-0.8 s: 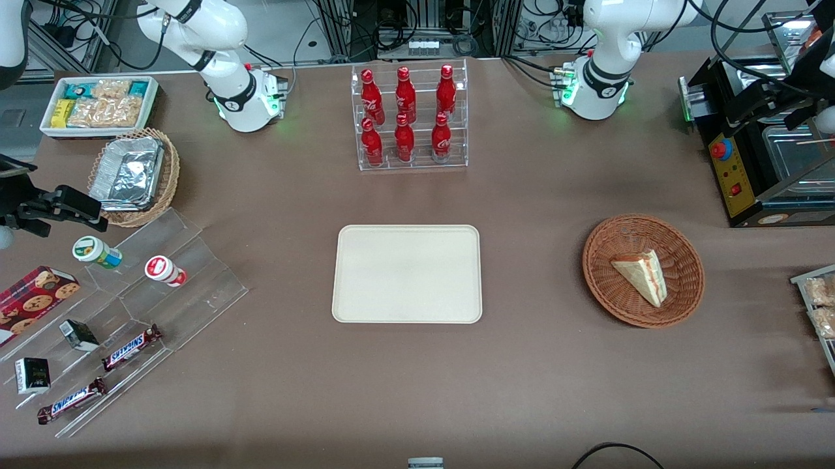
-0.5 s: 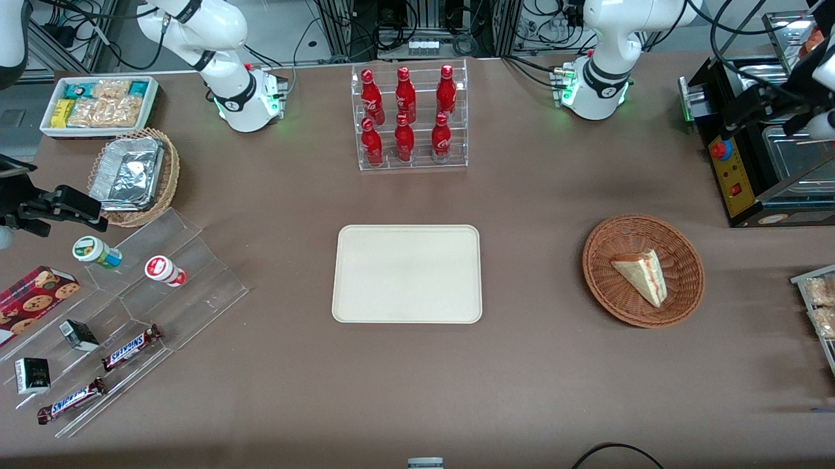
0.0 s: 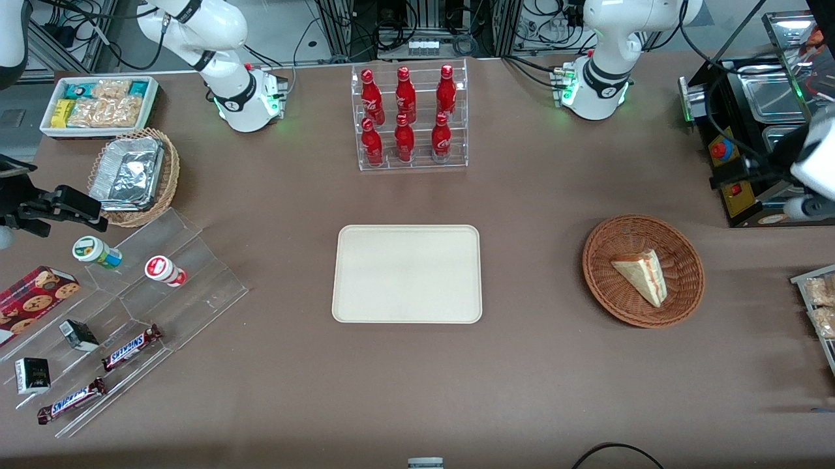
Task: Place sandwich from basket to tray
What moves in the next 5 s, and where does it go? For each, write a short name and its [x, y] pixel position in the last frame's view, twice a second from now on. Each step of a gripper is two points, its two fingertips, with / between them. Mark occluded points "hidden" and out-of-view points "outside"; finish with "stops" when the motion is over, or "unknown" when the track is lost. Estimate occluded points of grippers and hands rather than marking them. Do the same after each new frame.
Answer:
triangular sandwich: [643, 276] [643, 276] [643, 276] [643, 276] [643, 276] [643, 276] [635, 277] [577, 281] [519, 286] [468, 286] [446, 276]
gripper: [715, 184]/[766, 178] [702, 233]/[745, 219] [676, 262]/[707, 239] [645, 273]/[669, 249] [633, 275]/[656, 252] [635, 272]/[654, 254] [639, 266]/[646, 260] [606, 268]/[611, 265] [509, 263]/[515, 261] [461, 265]/[466, 264] [446, 258]/[451, 258]

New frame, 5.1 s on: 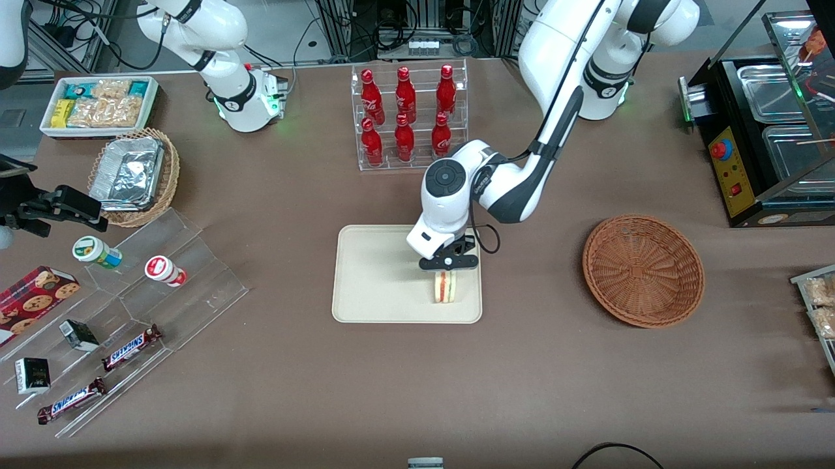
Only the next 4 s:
gripper: [444, 259]/[450, 258] [436, 259]/[453, 258] [433, 262]/[470, 257] [485, 255]/[529, 242] [541, 244]/[586, 226] [605, 220]/[654, 205] [664, 187]/[717, 178] [685, 169]/[740, 161] [699, 162]/[752, 154]

